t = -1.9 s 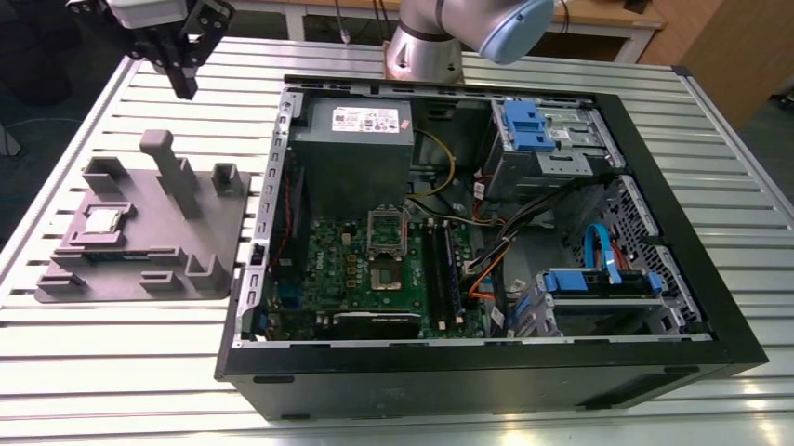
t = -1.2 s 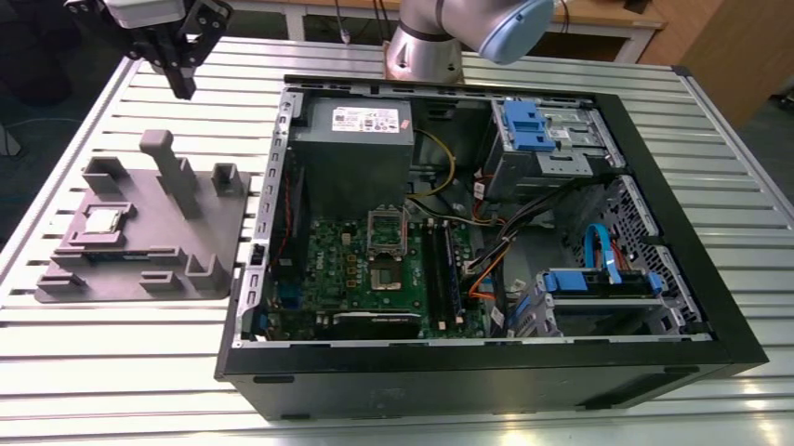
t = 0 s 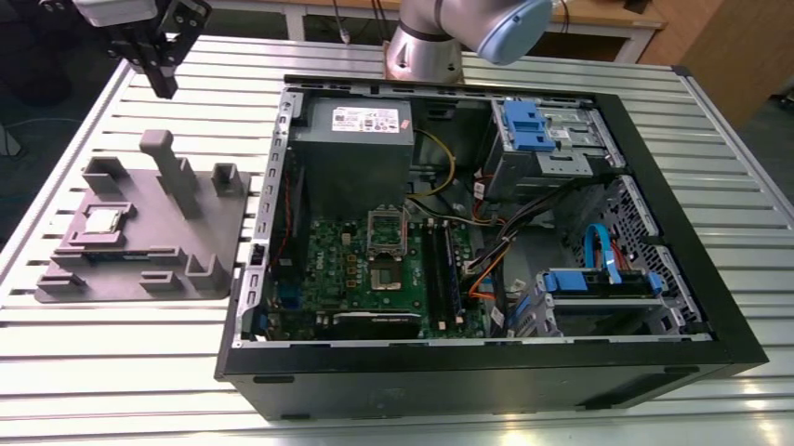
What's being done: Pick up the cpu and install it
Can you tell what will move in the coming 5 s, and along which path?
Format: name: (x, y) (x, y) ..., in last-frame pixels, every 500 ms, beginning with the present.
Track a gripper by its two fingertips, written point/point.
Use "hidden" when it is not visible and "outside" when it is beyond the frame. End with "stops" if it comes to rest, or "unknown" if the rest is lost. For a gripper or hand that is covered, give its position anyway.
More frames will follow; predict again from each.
gripper: (170, 98)/(169, 98) (160, 98)/(159, 98) (155, 99)/(154, 99) (147, 99)/(147, 99) (136, 99)/(136, 99) (126, 98)/(125, 98) (115, 98)/(115, 98) (107, 98)/(107, 98) (104, 98)/(103, 98) stops

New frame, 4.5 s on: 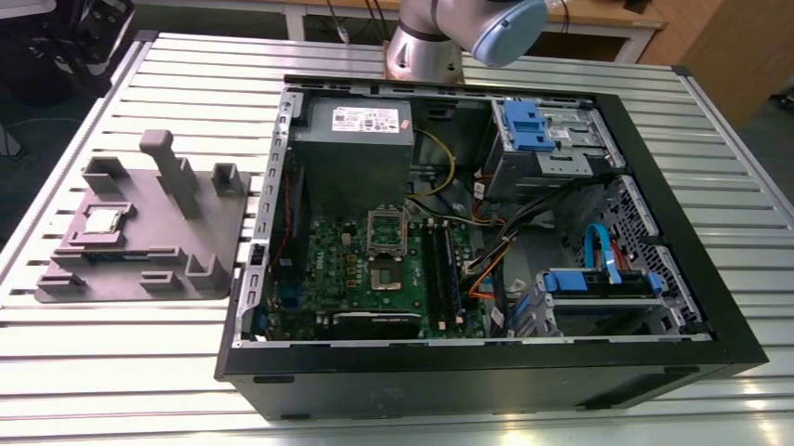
gripper: (103, 98)/(102, 98) (98, 98)/(97, 98) (95, 98)/(95, 98) (94, 98)/(93, 98) (93, 98)/(92, 98) (92, 98)/(91, 97) stops

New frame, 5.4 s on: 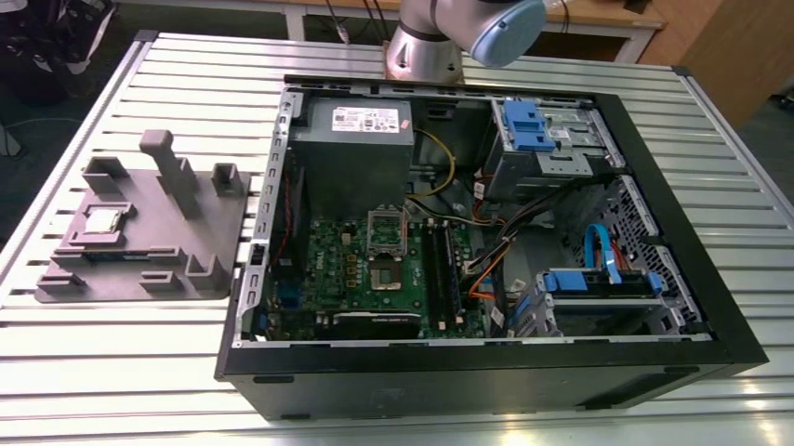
gripper: (84, 97)/(84, 97) (82, 97)/(81, 97) (79, 97)/(79, 97) (77, 97)/(76, 97) (75, 97)/(74, 97) (73, 97)/(73, 97) (72, 97)/(71, 97) stops

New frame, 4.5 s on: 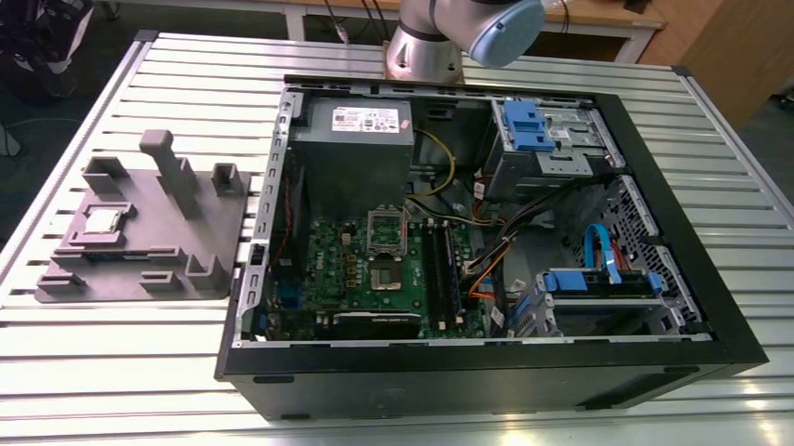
gripper: (67, 97)/(66, 97) (66, 97)/(65, 97) (64, 97)/(63, 97) (63, 97)/(62, 97) (61, 97)/(61, 97) (61, 97)/(60, 97) (58, 97)/(57, 97) (52, 97)/(51, 97) (48, 97)/(47, 97) stops

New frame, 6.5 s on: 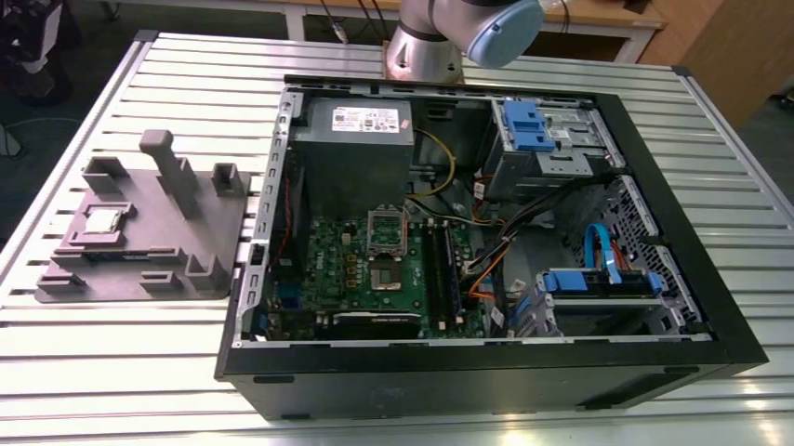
gripper: (41, 97)/(37, 97) (51, 98)/(27, 96) (59, 97)/(18, 94) (59, 97)/(17, 94) (60, 97)/(16, 94) (62, 97)/(13, 93) (61, 97)/(12, 93) (59, 96)/(9, 94) stops

